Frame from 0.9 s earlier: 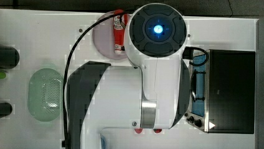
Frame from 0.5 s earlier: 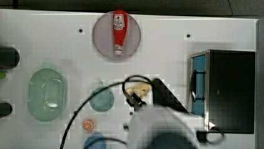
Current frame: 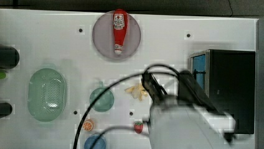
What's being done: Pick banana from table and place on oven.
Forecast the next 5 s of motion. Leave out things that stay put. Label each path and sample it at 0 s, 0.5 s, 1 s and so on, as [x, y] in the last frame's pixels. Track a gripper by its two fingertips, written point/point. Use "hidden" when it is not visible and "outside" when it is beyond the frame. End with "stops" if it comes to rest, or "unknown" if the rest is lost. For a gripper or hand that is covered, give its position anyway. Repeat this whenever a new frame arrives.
peeled yellow toy banana: [138, 91] [138, 91] [138, 91] [138, 91] hidden hidden hidden [149, 73] [184, 74] [220, 94] [239, 111]
gripper: [170, 106]/[152, 80] [153, 95]/[140, 78] [148, 96]/[137, 82] [146, 92]/[135, 79] [143, 95]/[137, 88] [142, 91]/[137, 86] [146, 92]/[140, 84] [155, 90]/[147, 79] [190, 80]/[183, 71] [241, 103]/[234, 96] [259, 115]/[242, 101]

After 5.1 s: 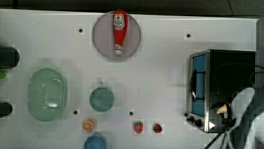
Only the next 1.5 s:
gripper: [258, 110]/[239, 95] [241, 94]/[220, 80] [202, 100]/[180, 80] [139, 109]/[113, 85]

